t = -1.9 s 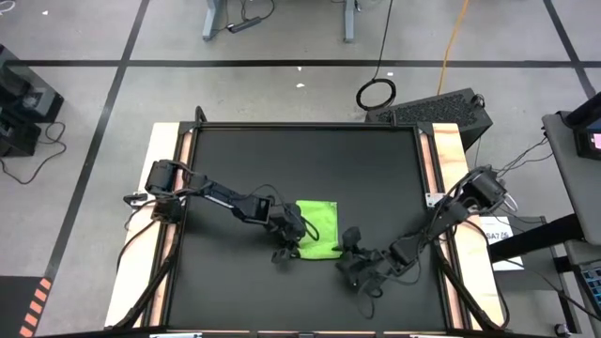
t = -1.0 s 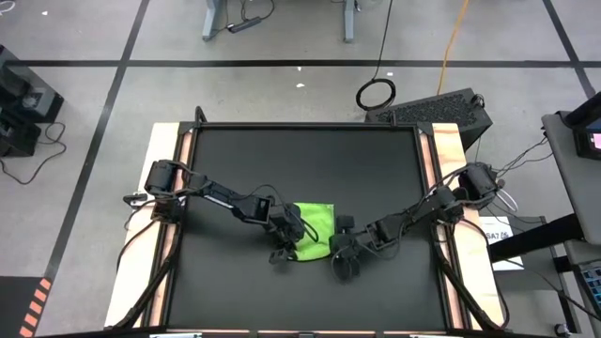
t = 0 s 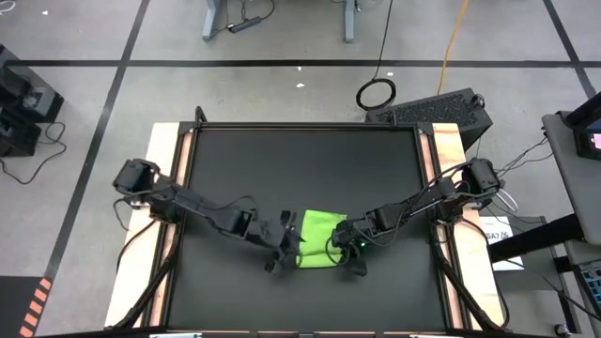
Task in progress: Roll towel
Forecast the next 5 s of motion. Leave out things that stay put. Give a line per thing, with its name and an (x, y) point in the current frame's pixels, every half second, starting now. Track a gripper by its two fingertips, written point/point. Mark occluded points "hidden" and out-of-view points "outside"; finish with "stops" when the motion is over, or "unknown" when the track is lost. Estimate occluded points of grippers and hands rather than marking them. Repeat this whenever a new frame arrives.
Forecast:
green towel: (321, 239) (321, 239) (321, 239) (323, 239) (325, 241) (326, 245) (325, 248) (321, 251) (327, 260) stops
left gripper: (305, 240)/(302, 256) (303, 252)/(298, 265) (303, 257)/(298, 267) (307, 253)/(304, 260) (309, 249)/(307, 253) (306, 251)/(304, 255) (304, 253)/(302, 257) (303, 256)/(301, 261) (306, 261)/(302, 270) (309, 260)/(309, 274) (314, 270)/(309, 279)
right gripper: (334, 244)/(335, 248) (334, 244)/(335, 248) (334, 244)/(335, 248) (334, 244)/(335, 248) (333, 248)/(335, 255) (331, 258)/(336, 271) (330, 267)/(336, 284) (333, 268)/(335, 280) (339, 274)/(339, 280) stops

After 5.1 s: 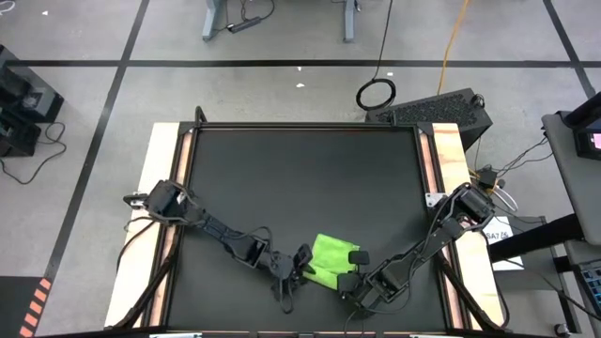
left gripper: (316, 272)/(309, 281) (315, 269)/(310, 275) (314, 265)/(311, 270) (311, 263)/(309, 267) (310, 257)/(308, 261) (307, 257)/(305, 261) (307, 257)/(305, 261) (313, 254)/(309, 265) (315, 254)/(306, 267) (314, 271)/(305, 279) (312, 272)/(309, 277)
right gripper: (341, 275)/(341, 280) (346, 275)/(346, 285) (352, 276)/(350, 290) (344, 279)/(344, 295) (336, 284)/(337, 300) (333, 278)/(332, 292) (332, 270)/(335, 286) (340, 269)/(342, 281) (343, 270)/(343, 277) (341, 276)/(341, 282) (334, 277)/(334, 282)

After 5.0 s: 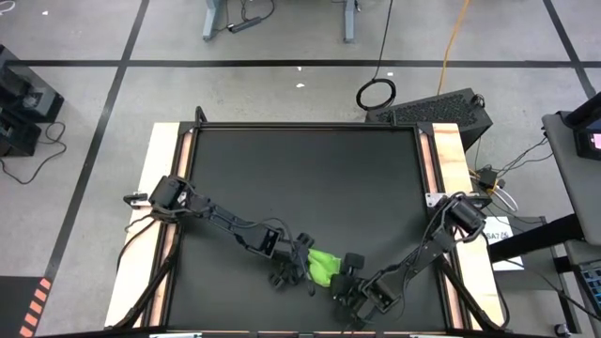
green towel: (322, 268) (318, 266) (314, 264) (312, 262) (311, 257) (312, 256) (313, 258) (313, 259) (311, 255) stops
left gripper: (312, 272)/(309, 277) (307, 265)/(304, 271) (302, 259)/(300, 265) (301, 256)/(299, 265) (300, 251)/(294, 259) (301, 253)/(297, 262) (306, 257)/(302, 264) (310, 258)/(307, 262) (304, 253)/(301, 257) (294, 246)/(292, 251) (288, 237)/(282, 248)
right gripper: (334, 277)/(334, 282) (333, 275)/(334, 281) (332, 274)/(333, 281) (328, 263)/(330, 275) (325, 260)/(325, 268) (323, 259)/(323, 265) (326, 258)/(325, 267) (330, 257)/(328, 272) (347, 250)/(346, 268) (368, 242)/(369, 262) (378, 236)/(379, 255)

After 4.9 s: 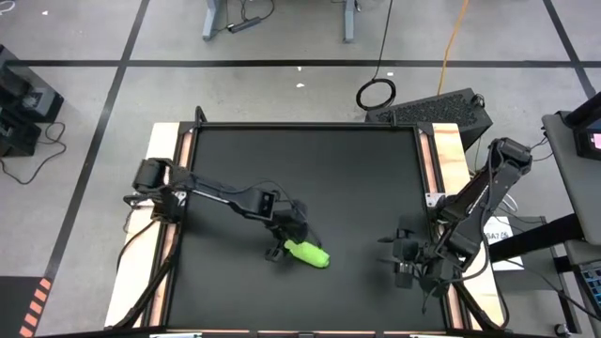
left gripper: (293, 241)/(286, 251) (270, 222)/(266, 239) (255, 213)/(251, 233) (253, 216)/(250, 235) (251, 214)/(248, 232) (250, 211)/(247, 229) stops
right gripper: (377, 240)/(377, 260) (385, 220)/(383, 237) (391, 203)/(387, 215) (391, 208)/(391, 220) (385, 202)/(385, 214) (383, 197)/(382, 208) (382, 192)/(381, 204) stops

